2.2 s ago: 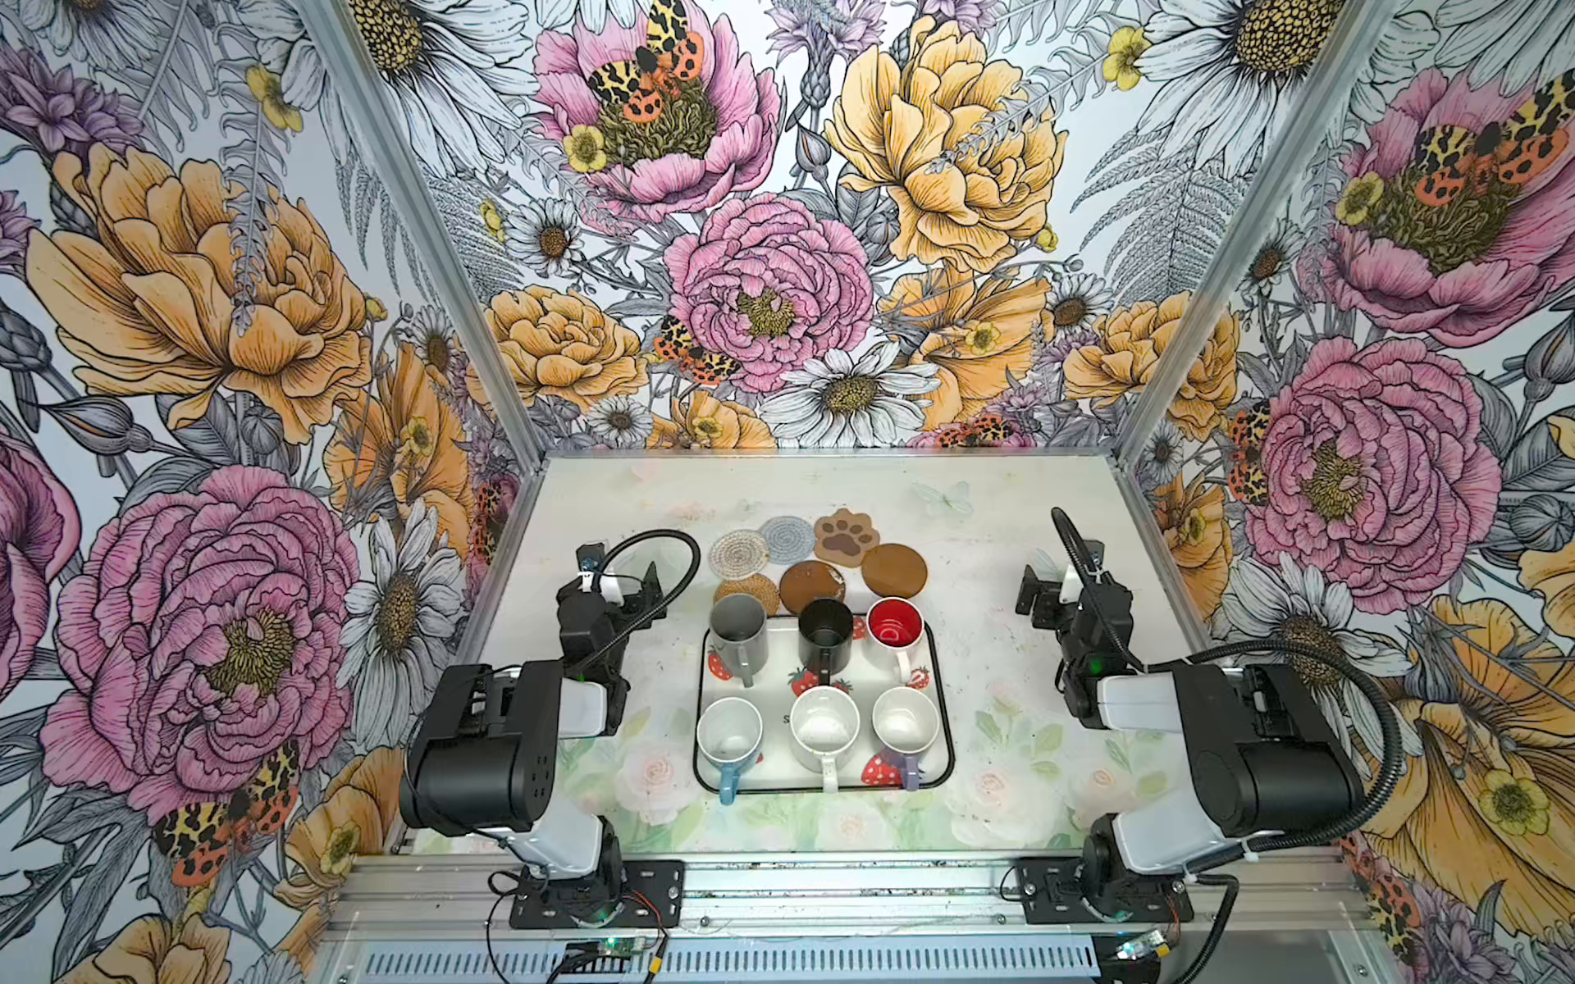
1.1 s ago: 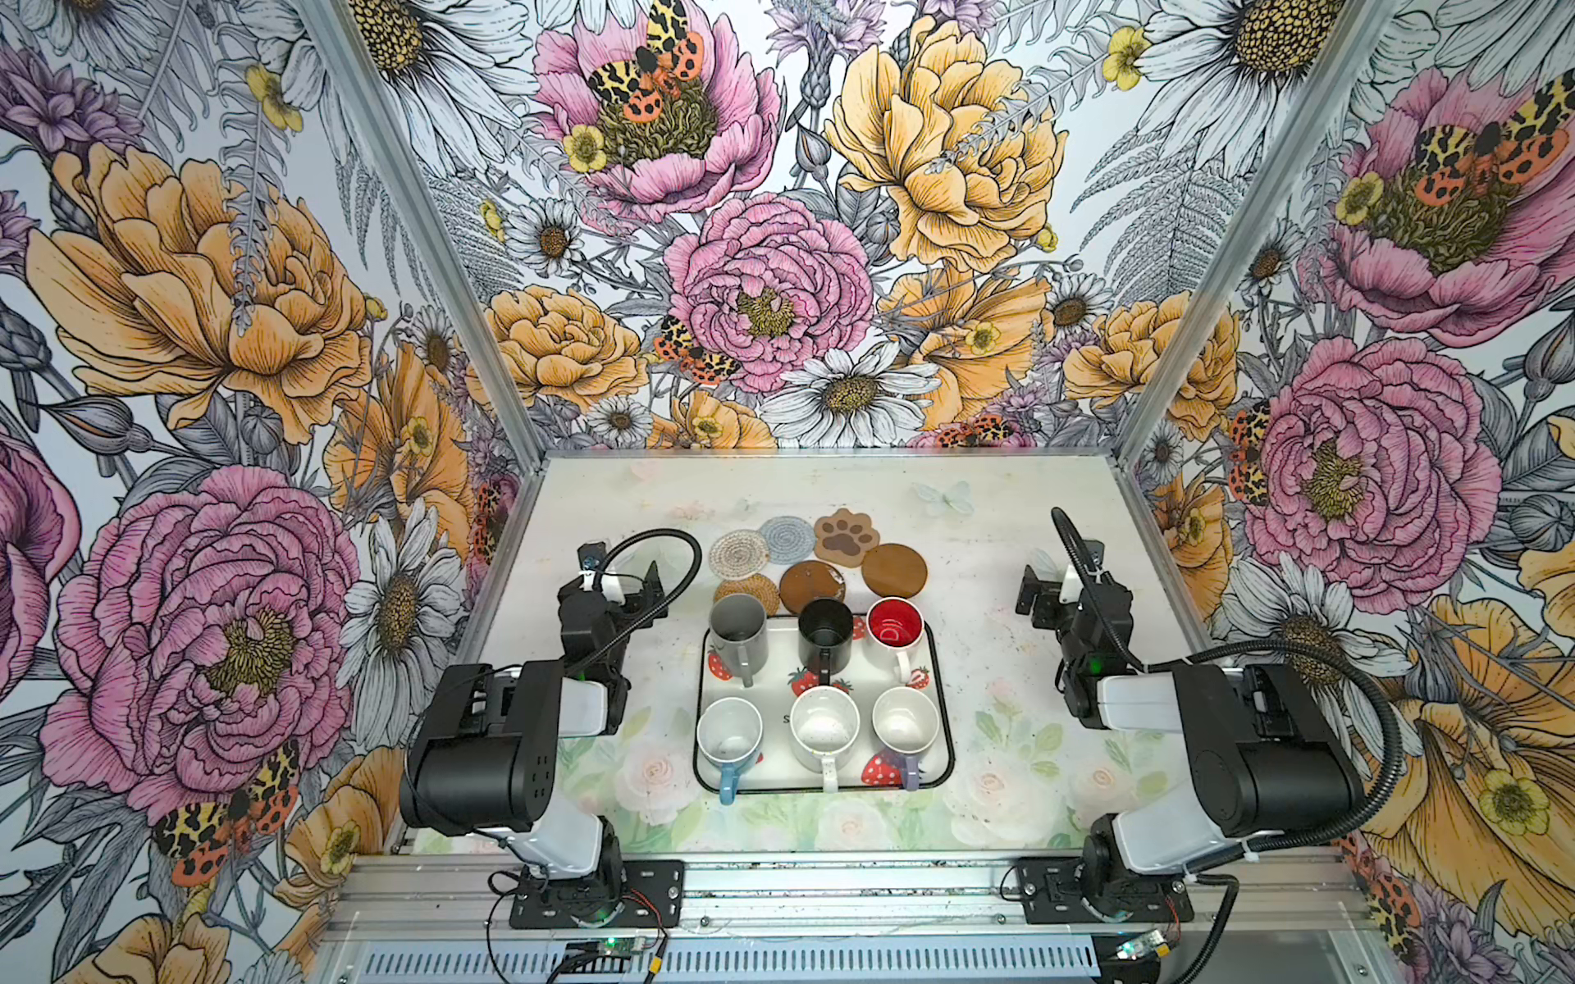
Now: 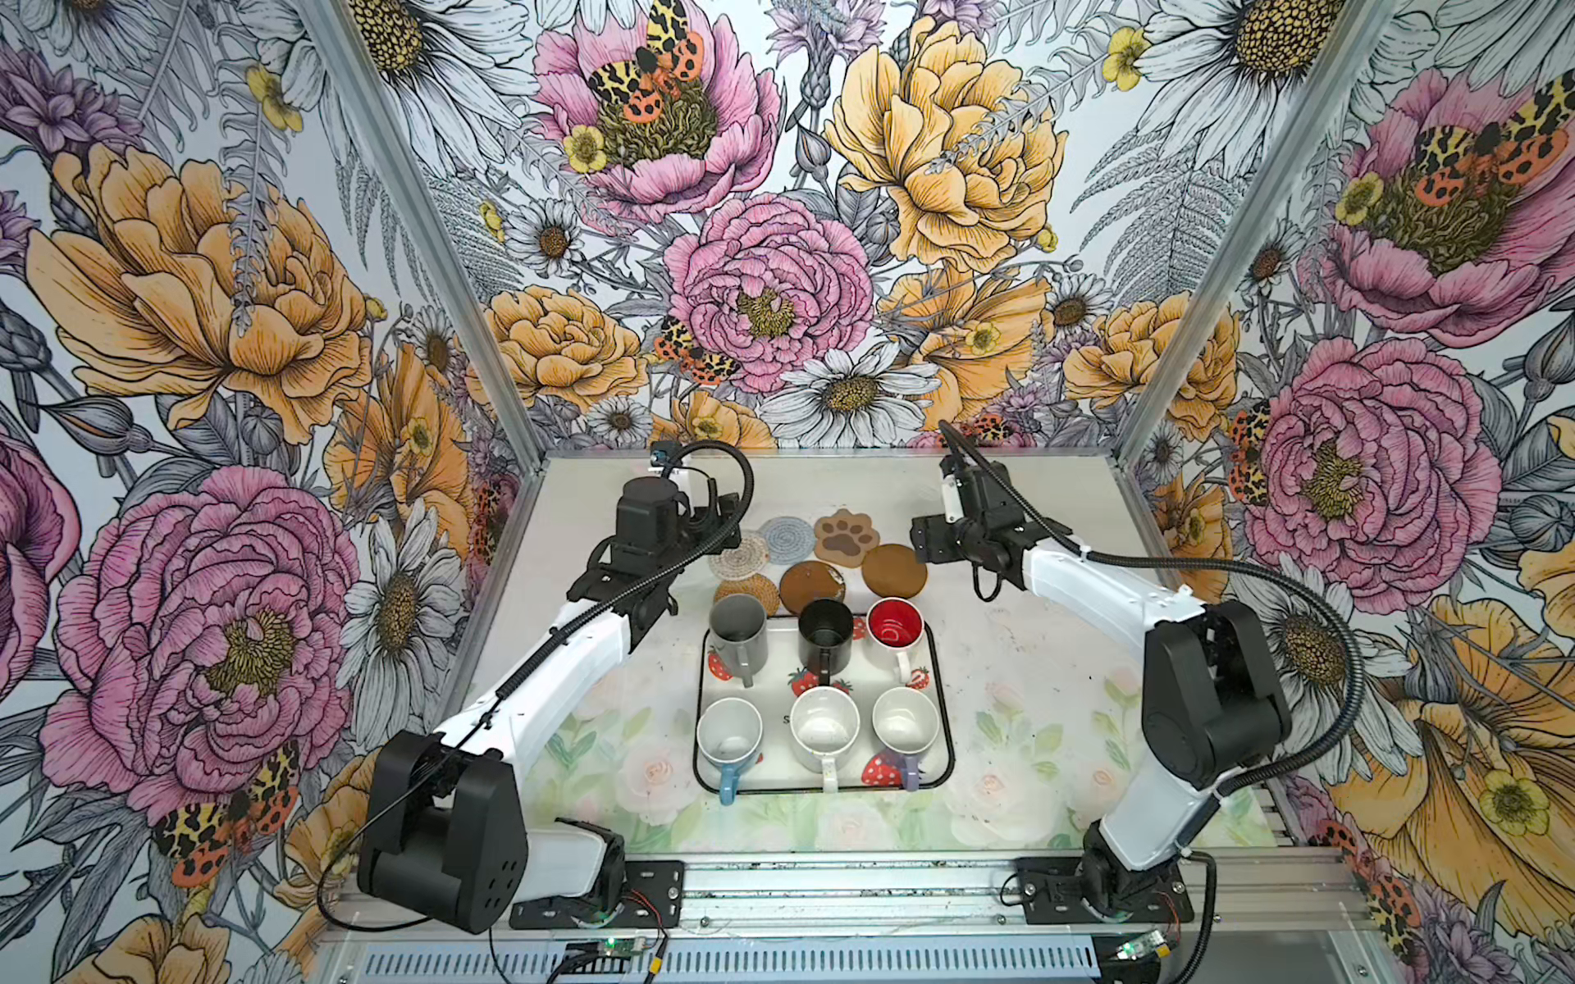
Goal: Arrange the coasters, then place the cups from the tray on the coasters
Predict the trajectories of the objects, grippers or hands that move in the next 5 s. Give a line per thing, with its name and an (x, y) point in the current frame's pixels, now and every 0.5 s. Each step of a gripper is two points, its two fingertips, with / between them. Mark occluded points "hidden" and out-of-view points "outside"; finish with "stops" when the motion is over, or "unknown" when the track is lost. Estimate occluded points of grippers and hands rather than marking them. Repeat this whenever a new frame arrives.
round brown wooden coaster: (893, 571) (894, 571) (896, 573) (915, 567) (935, 561) (960, 559) (978, 560) (989, 559) stops
left gripper: (706, 507)/(741, 509) (748, 520)/(779, 523) (765, 517)/(795, 522) (768, 518)/(797, 523) (770, 519)/(800, 524) (770, 519)/(800, 524) (770, 519)/(800, 524) (770, 519)/(800, 524) (772, 517)/(802, 522) (786, 537)/(804, 548) (802, 563)/(807, 581)
right gripper: (913, 526)/(942, 524) (869, 543)/(894, 541) (856, 583)/(876, 583) (880, 573)/(899, 573) (903, 563)/(923, 563) (926, 560)/(946, 560) (943, 558)/(963, 558) (957, 556)/(977, 556) (958, 544)/(977, 544) (910, 552)/(927, 554) (851, 566)/(864, 571)

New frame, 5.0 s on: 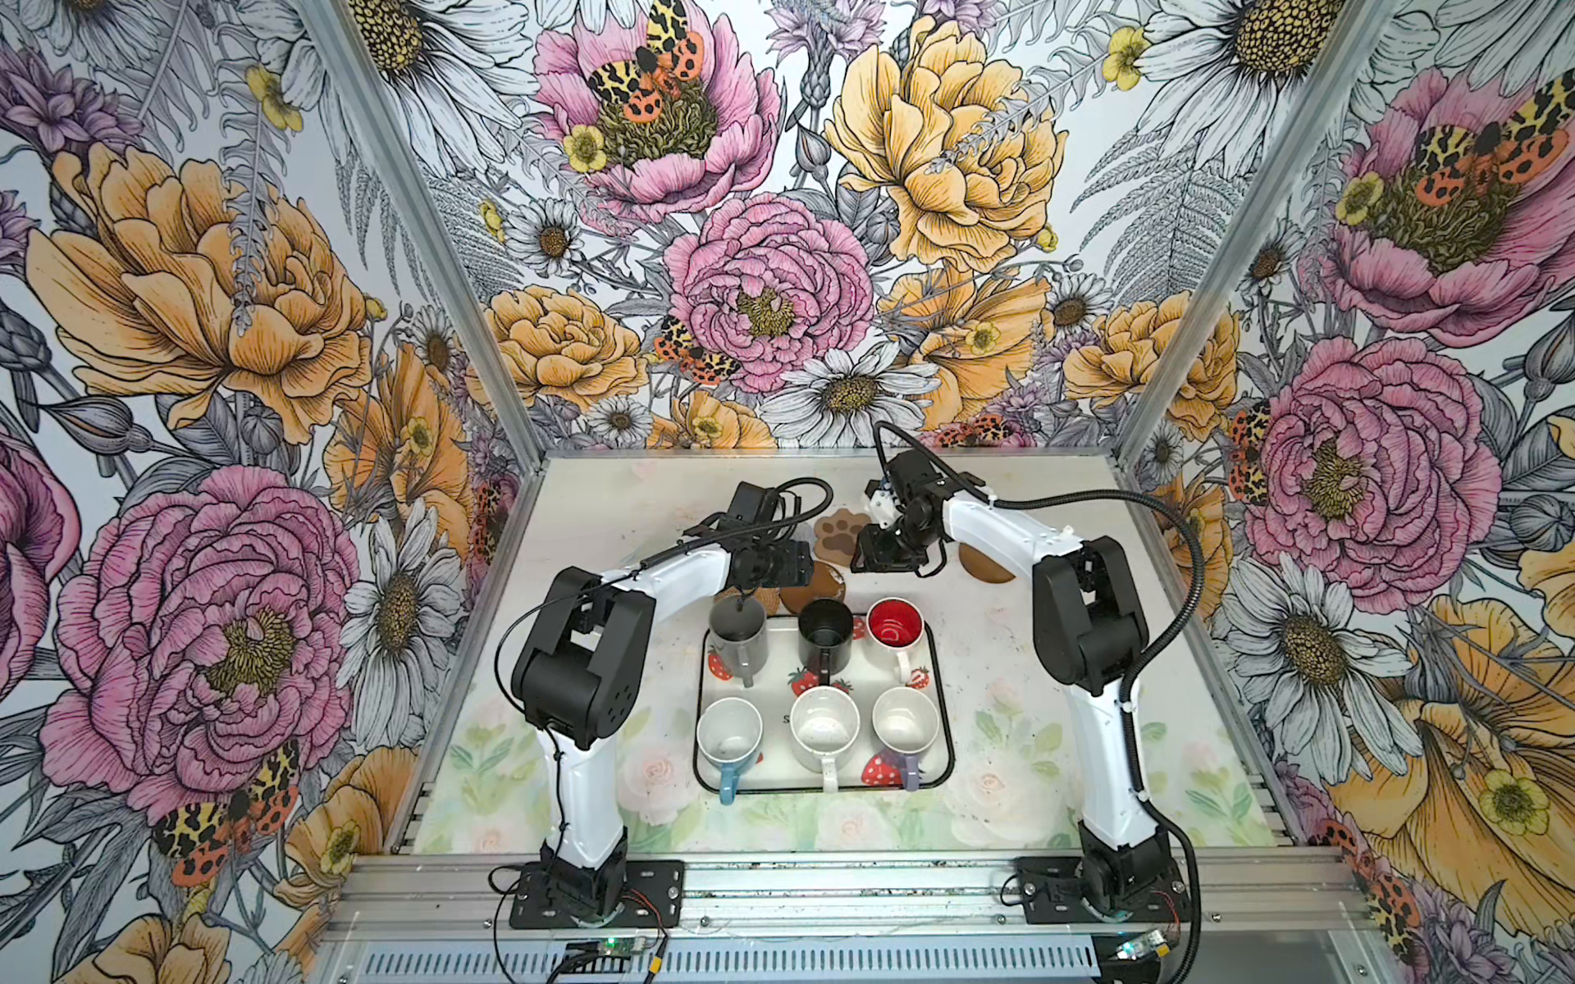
round brown wooden coaster: (812, 588) (813, 588) (818, 588) (832, 585) (857, 579) (888, 567) (914, 560) (926, 558) stops
left gripper: (802, 563)/(807, 581) (809, 565)/(813, 585) (815, 567)/(818, 586) (829, 562)/(831, 579) (852, 552)/(852, 569) (881, 541)/(879, 556) (903, 536)/(900, 550) (914, 536)/(912, 549) (920, 539)/(918, 551) stops
right gripper: (851, 566)/(864, 571) (837, 578)/(849, 583) (834, 581)/(847, 585) (845, 577)/(857, 583) (872, 569)/(884, 576) (905, 558)/(917, 566) (930, 548)/(942, 555) (938, 542)/(950, 549) (941, 539)/(953, 546) (950, 533)/(962, 540) (974, 517)/(986, 525)

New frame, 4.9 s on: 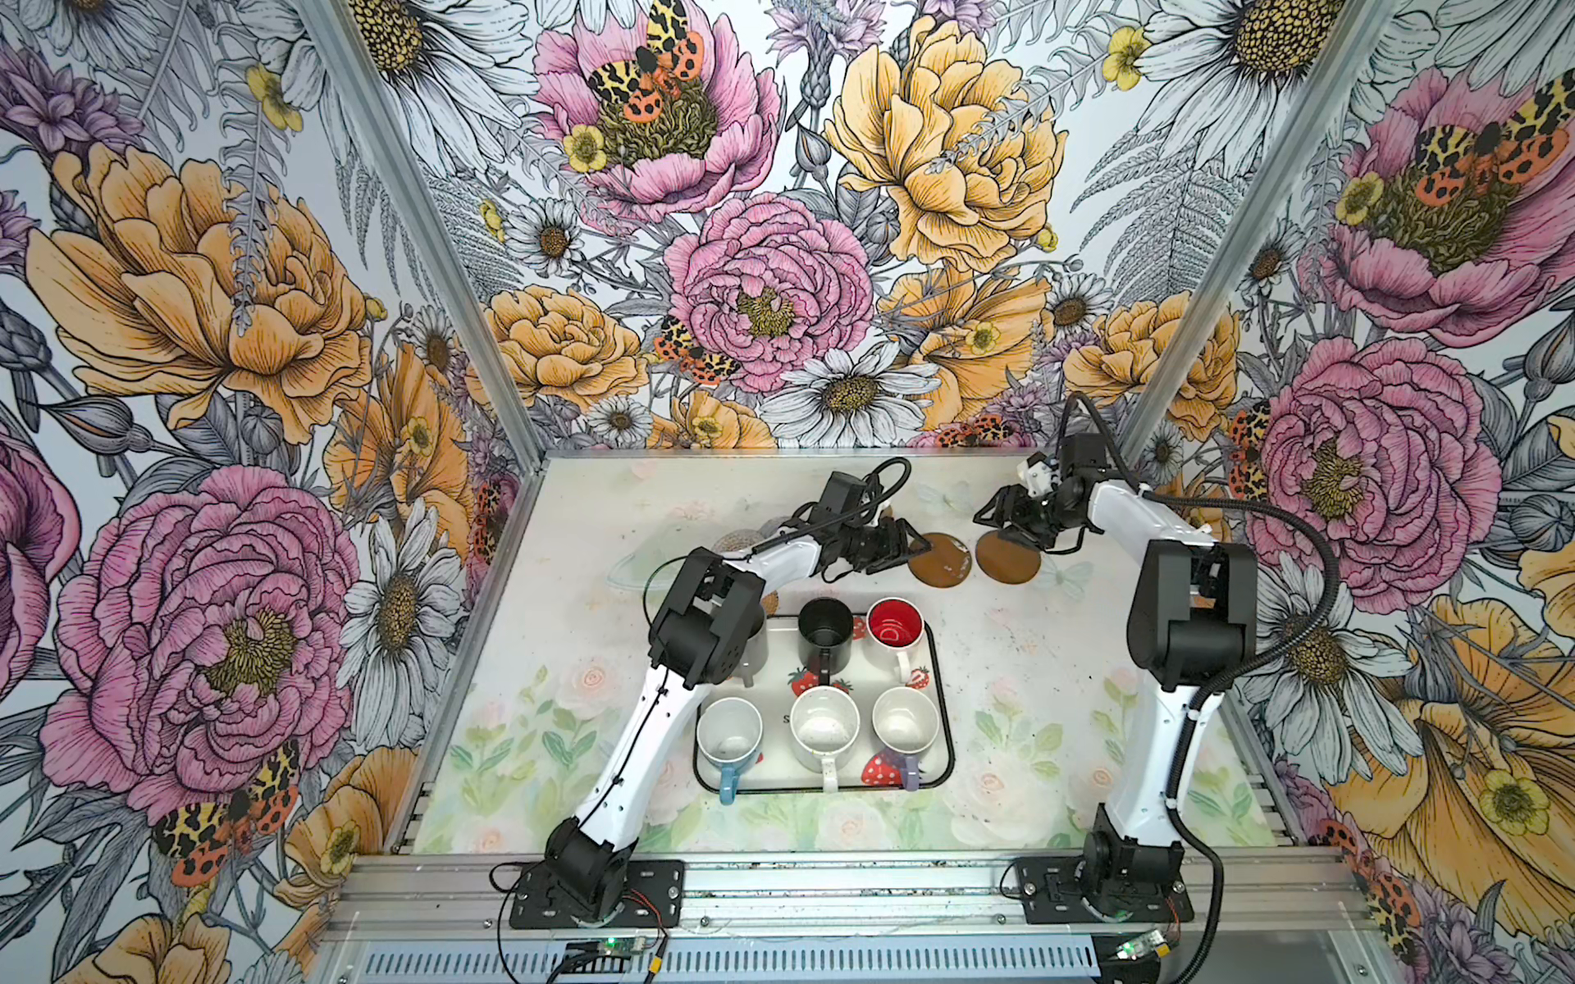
left gripper: (928, 541)/(925, 551) (933, 539)/(930, 549) (897, 520)/(892, 532) (861, 498)/(854, 513) (851, 495)/(844, 508) (842, 492)/(835, 504) (848, 490)/(841, 503) (858, 494)/(849, 506) (867, 502)/(857, 515) stops
right gripper: (972, 517)/(984, 524) (987, 522)/(999, 529) (945, 513)/(957, 521) (895, 501)/(907, 509) (883, 489)/(895, 498) (871, 477)/(883, 487) (865, 481)/(877, 490) (866, 490)/(878, 500) (873, 502)/(885, 512) stops

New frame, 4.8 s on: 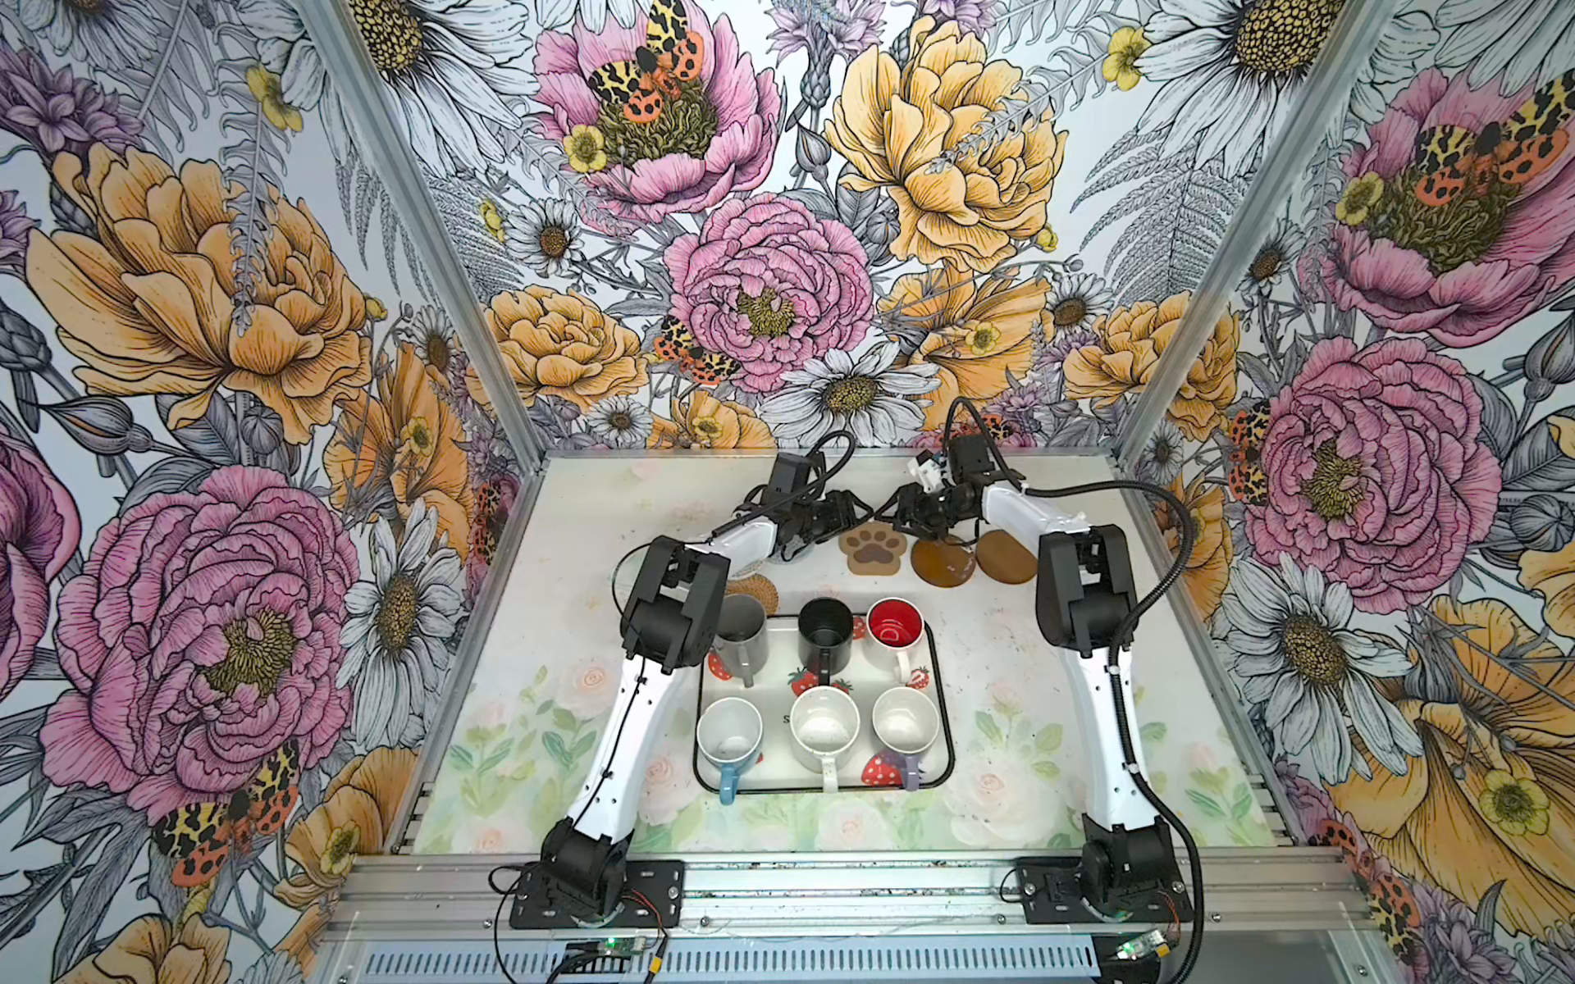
cream speckled woven coaster: (736, 553) (736, 553) (736, 553) (736, 553) (736, 553) (736, 553) (734, 553) (712, 553) (700, 553) (690, 553) (681, 553)
left gripper: (871, 509)/(861, 522) (869, 509)/(859, 522) (826, 517)/(825, 525) (778, 526)/(785, 529) (756, 571)/(765, 574) (756, 577)/(765, 582) (753, 576)/(763, 581) (738, 569)/(748, 574) (727, 562)/(737, 566) (717, 554)/(727, 558) (708, 547)/(717, 550)

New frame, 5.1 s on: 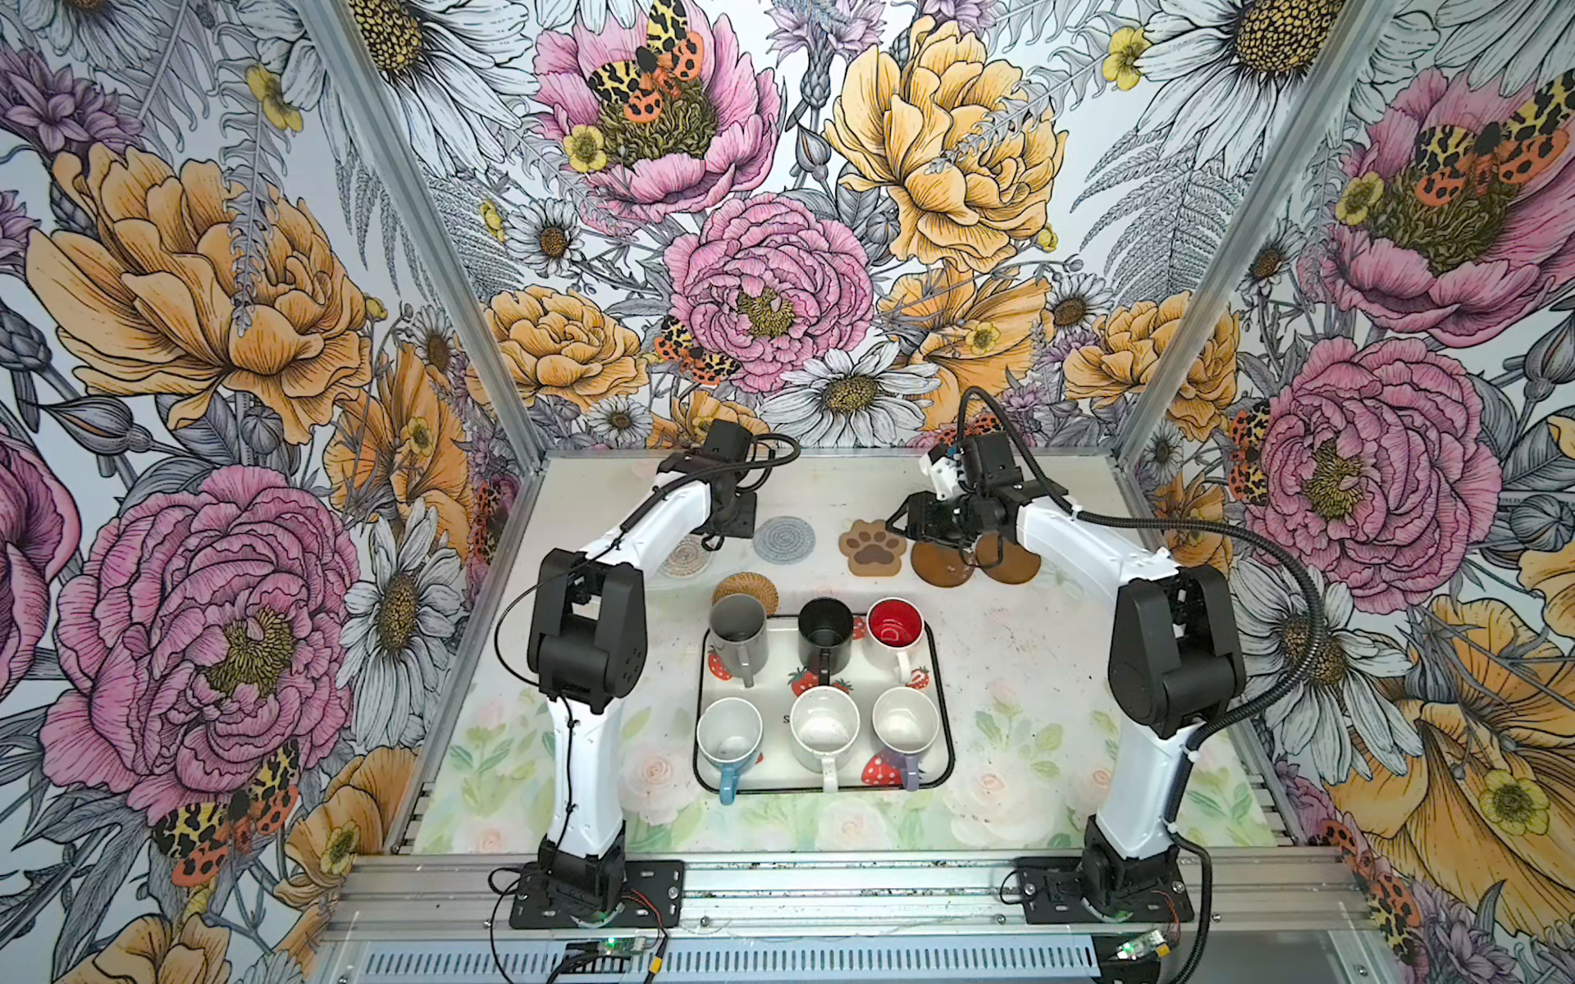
tan rattan coaster: (746, 598) (746, 598) (746, 598) (746, 598) (747, 593) (741, 583) (732, 571) (727, 564) (724, 556) (724, 548) (724, 543)
left gripper: (706, 546)/(716, 549) (714, 560)/(724, 563) (726, 579)/(738, 581) (738, 598)/(753, 600) (739, 592)/(754, 594) (733, 581)/(748, 581) (724, 568)/(739, 568) (718, 560)/(733, 560) (713, 552)/(728, 551) (712, 543)/(726, 540) (714, 538)/(729, 536)
right gripper: (886, 522)/(898, 531) (886, 524)/(898, 533) (885, 524)/(897, 534) (883, 524)/(896, 534) (877, 522)/(889, 532) (851, 514)/(864, 524) (805, 518)/(817, 525) (786, 521)/(798, 529) (770, 525)/(783, 532) (771, 530)/(784, 538) (776, 537)/(788, 544)

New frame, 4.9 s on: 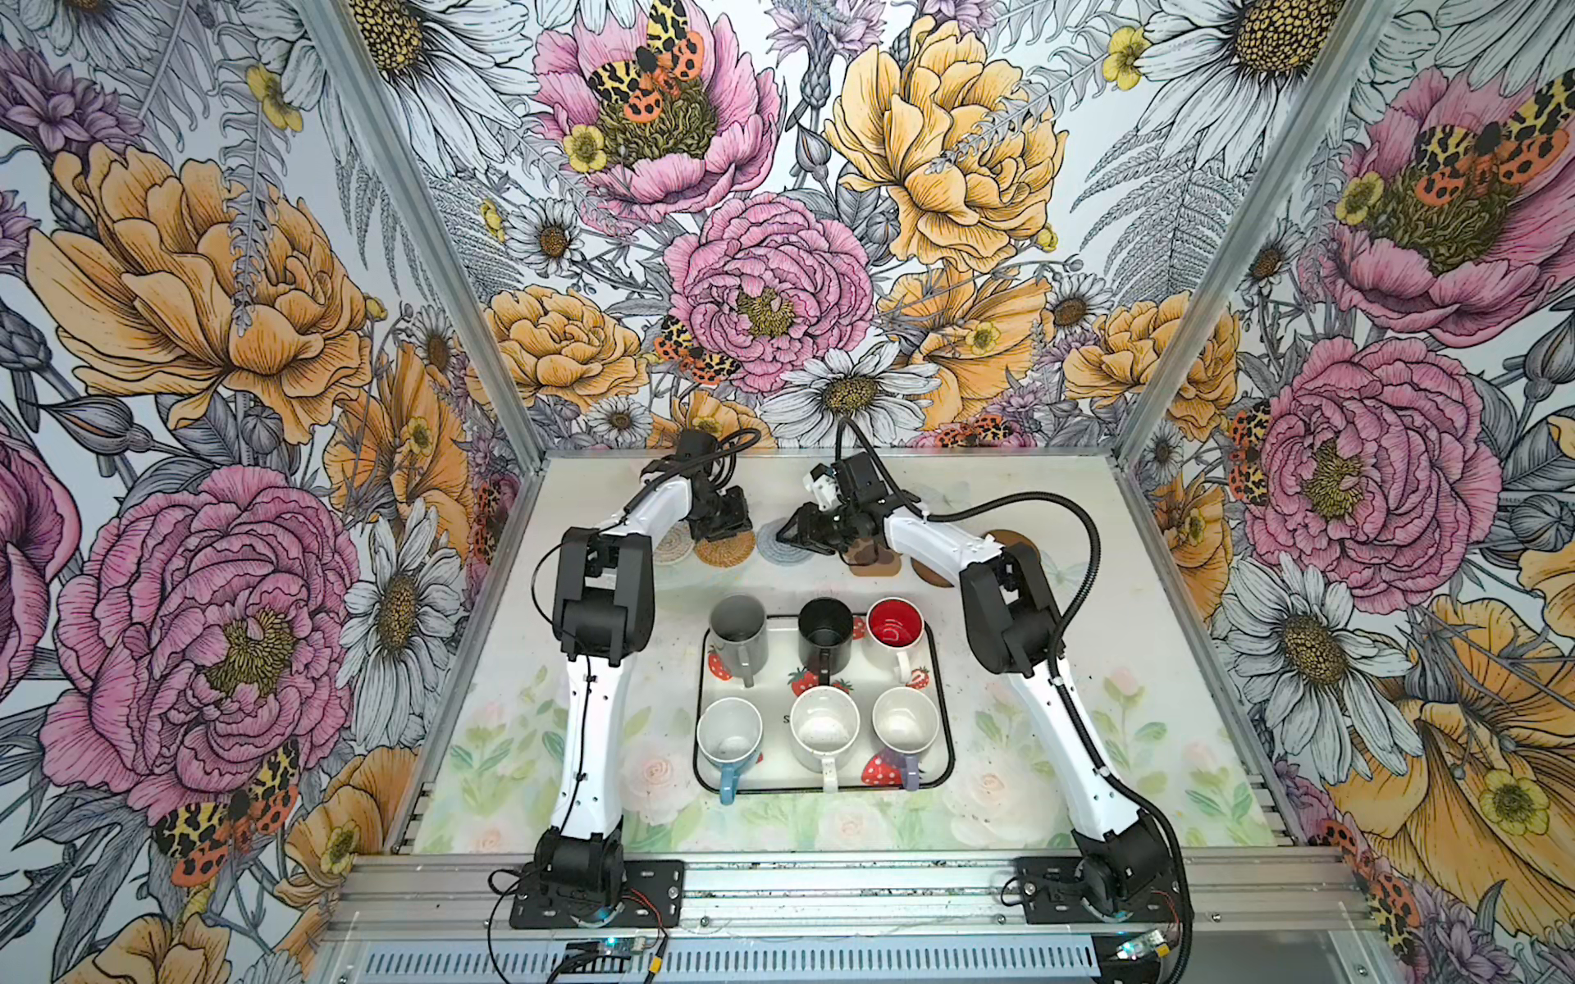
left gripper: (714, 539)/(728, 536) (716, 536)/(731, 534) (724, 534)/(738, 531) (724, 534)/(738, 532) (723, 536)/(738, 533) (722, 534)/(737, 532) (722, 532)/(736, 530) (726, 517)/(741, 514) (738, 482)/(753, 477) (738, 471)/(758, 474) (731, 508)/(760, 513)
right gripper: (775, 536)/(787, 544) (780, 539)/(792, 546) (783, 539)/(795, 546) (785, 539)/(797, 546) (785, 539)/(797, 546) (785, 539)/(797, 546) (785, 539)/(797, 546) (787, 528)/(799, 535) (791, 500)/(803, 508) (824, 486)/(836, 495) (869, 514)/(884, 524)

